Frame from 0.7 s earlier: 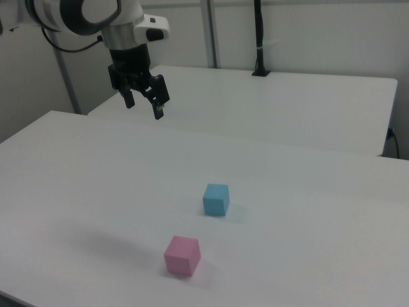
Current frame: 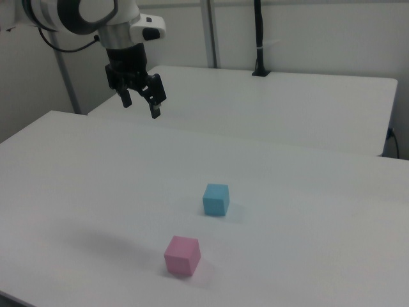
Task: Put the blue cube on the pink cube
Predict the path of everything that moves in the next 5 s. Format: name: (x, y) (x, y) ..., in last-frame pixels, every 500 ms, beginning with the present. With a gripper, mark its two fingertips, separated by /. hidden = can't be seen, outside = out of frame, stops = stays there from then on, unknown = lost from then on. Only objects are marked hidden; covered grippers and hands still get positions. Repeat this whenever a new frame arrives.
blue cube: (216, 200) (216, 200) (216, 200) (216, 200) (216, 200) (210, 203) (193, 212) (176, 222) (174, 228) (176, 232) (178, 235)
gripper: (155, 117)/(129, 107) (158, 118)/(131, 109) (201, 145)/(168, 145) (226, 178)/(197, 178) (228, 196)/(200, 194) (227, 200)/(209, 197) (209, 178)/(189, 176) (186, 215)/(163, 211) (188, 227)/(165, 224) (190, 232)/(168, 228) (196, 231)/(164, 225)

